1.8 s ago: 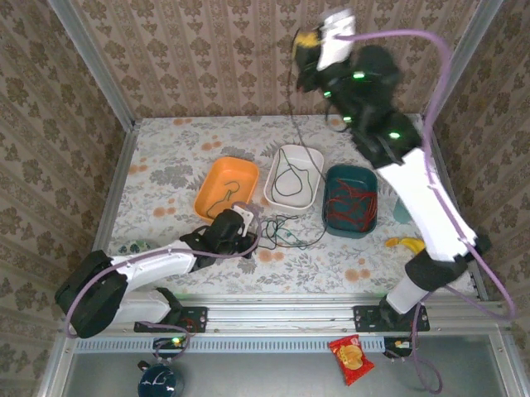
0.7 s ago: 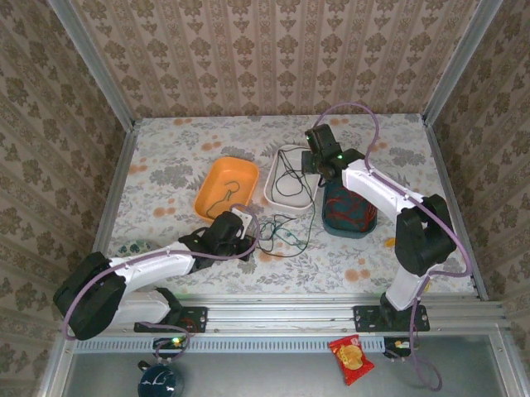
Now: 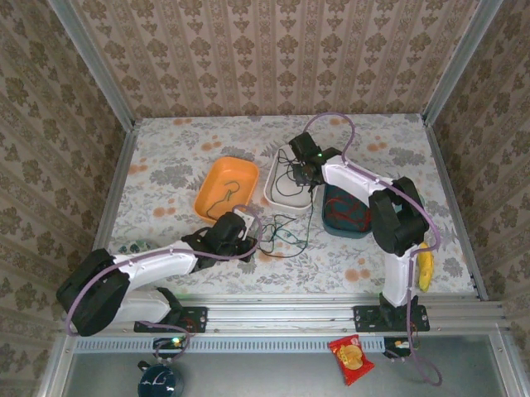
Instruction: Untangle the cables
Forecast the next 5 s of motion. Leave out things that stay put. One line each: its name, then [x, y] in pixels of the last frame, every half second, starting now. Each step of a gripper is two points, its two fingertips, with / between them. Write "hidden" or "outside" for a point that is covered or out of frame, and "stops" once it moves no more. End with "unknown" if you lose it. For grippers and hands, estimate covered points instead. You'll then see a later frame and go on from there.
long black cable: [294, 212] [293, 212] [290, 210] [290, 210] [290, 209] [296, 194] [303, 177] [310, 163] [303, 169] [296, 175] [291, 179]
short black cable: [273, 230] [273, 230] [273, 230] [273, 230] [273, 230] [273, 232] [271, 241] stops
green cable: [269, 230] [269, 230] [269, 230] [269, 230] [269, 230] [268, 232] [264, 234] stops
robot's left gripper: [255, 243]/[255, 243] [255, 243]/[255, 243] [256, 241]/[257, 241] [258, 240]/[258, 240] [258, 241]/[258, 241] [258, 244]/[258, 244] [254, 246]/[254, 246] [243, 254]/[243, 254] [244, 249]/[244, 249] [246, 247]/[246, 247] [249, 244]/[249, 244]
robot's right gripper: [305, 177]/[309, 177] [310, 181]/[323, 181] [297, 229]/[308, 229] [299, 230]/[308, 230] [306, 237]/[306, 237] [315, 187]/[315, 187] [336, 143]/[336, 143] [345, 120]/[345, 120] [323, 142]/[323, 142] [307, 175]/[307, 175] [297, 186]/[297, 186]

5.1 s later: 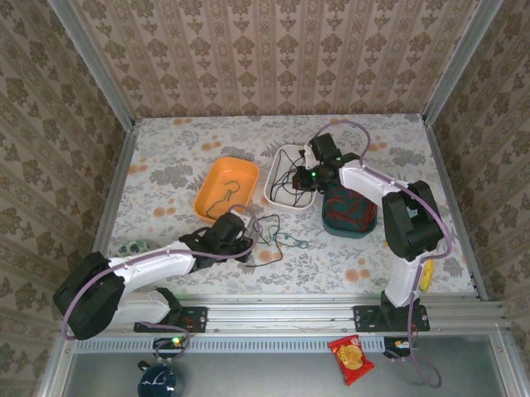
short black cable: [268, 241] [268, 241] [268, 241] [269, 240] [271, 239] [278, 242] [279, 243] [280, 243] [283, 245] [282, 239] [284, 224]
green cable: [262, 235] [262, 235] [262, 234] [262, 233] [265, 226] [262, 220] [249, 211] [228, 196] [226, 200] stops
green cable: [290, 240] [290, 240] [290, 240] [290, 240] [290, 240] [290, 240] [290, 240] [290, 240] [291, 240] [291, 237] [292, 226]
robot's left gripper: [250, 244]/[250, 244] [250, 243]/[250, 243] [251, 243]/[251, 243] [252, 242]/[252, 242] [255, 235]/[255, 236] [258, 231]/[258, 231] [242, 217]/[242, 217] [215, 208]/[216, 208] [210, 200]/[229, 199] [213, 209]/[233, 209] [220, 214]/[240, 216]
robot's right gripper: [294, 186]/[294, 186] [280, 193]/[280, 193] [269, 193]/[269, 193] [283, 186]/[289, 190] [303, 173]/[317, 176] [280, 235]/[292, 231] [291, 230]/[303, 227] [293, 233]/[304, 230] [294, 230]/[298, 229] [294, 224]/[294, 224] [298, 187]/[298, 187]

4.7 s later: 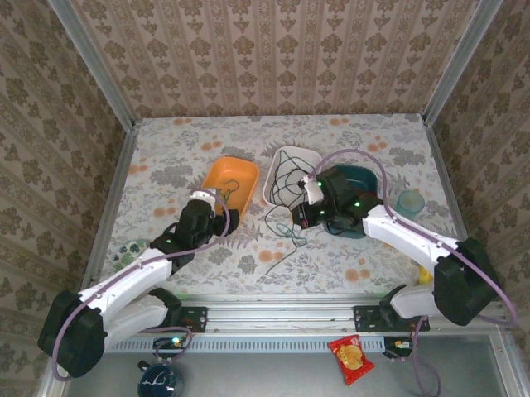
short black cable: [282, 236] [286, 217] [290, 198] [292, 187] stops
green cable: [291, 235] [292, 220] [294, 204] [294, 195] [293, 196] [292, 197] [291, 197] stops
robot's left gripper: [215, 210]/[234, 211] [226, 217]/[246, 220] [247, 222]/[265, 228] [252, 218]/[270, 225] [247, 210]/[267, 217] [232, 207]/[254, 211] [232, 209]/[254, 212] [233, 211]/[254, 214] [234, 212]/[256, 215] [236, 210]/[257, 215] [246, 200]/[265, 206]
robot's right gripper: [292, 216]/[292, 216] [306, 170]/[306, 170] [307, 168]/[307, 168] [311, 158]/[311, 158] [303, 160]/[314, 164] [290, 193]/[299, 192] [286, 194]/[295, 193] [292, 197]/[302, 195] [296, 199]/[300, 198] [300, 183]/[300, 183] [293, 180]/[293, 180]

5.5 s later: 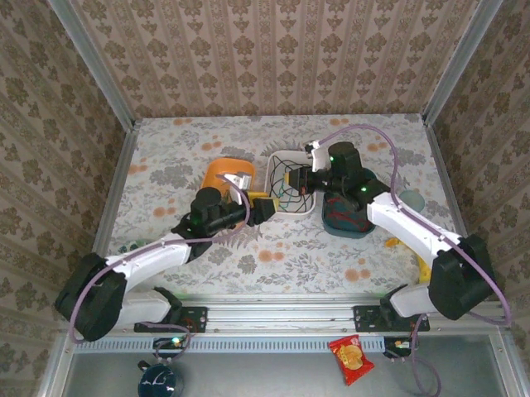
green cable: [286, 195] [285, 194] [291, 196] [293, 200] [289, 200] [285, 201] [259, 202] [235, 194] [229, 199] [231, 207] [231, 208]
robot's left gripper: [268, 195]/[278, 200] [281, 197]/[282, 198] [263, 188]/[263, 188] [263, 192]/[271, 194] [286, 202]/[288, 203] [285, 199]/[285, 199] [271, 197]/[271, 197] [231, 192]/[232, 192] [202, 193]/[222, 185] [153, 198]/[182, 184] [136, 226]/[166, 216]
robot's right gripper: [286, 176]/[286, 176] [285, 174]/[285, 174] [297, 181]/[297, 181] [303, 185]/[303, 185] [290, 189]/[290, 189] [286, 189]/[291, 190] [287, 194]/[287, 194] [299, 195]/[306, 198] [302, 195]/[310, 197] [345, 179]/[368, 185] [356, 192]/[387, 193]

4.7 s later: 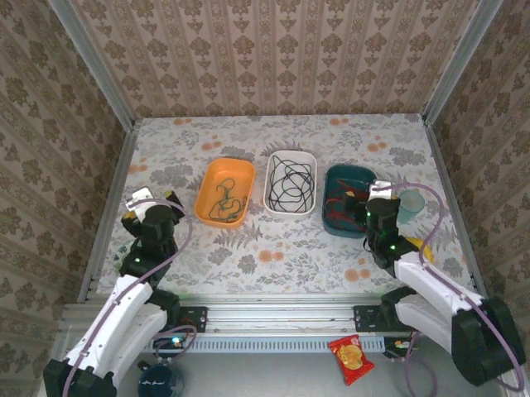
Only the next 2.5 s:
robot's left gripper: [134, 211]/[165, 195] [143, 217]/[173, 210] [149, 200]/[178, 195] [152, 194]/[182, 191] stops
robot's right gripper: [352, 193]/[384, 195] [352, 184]/[381, 183] stops

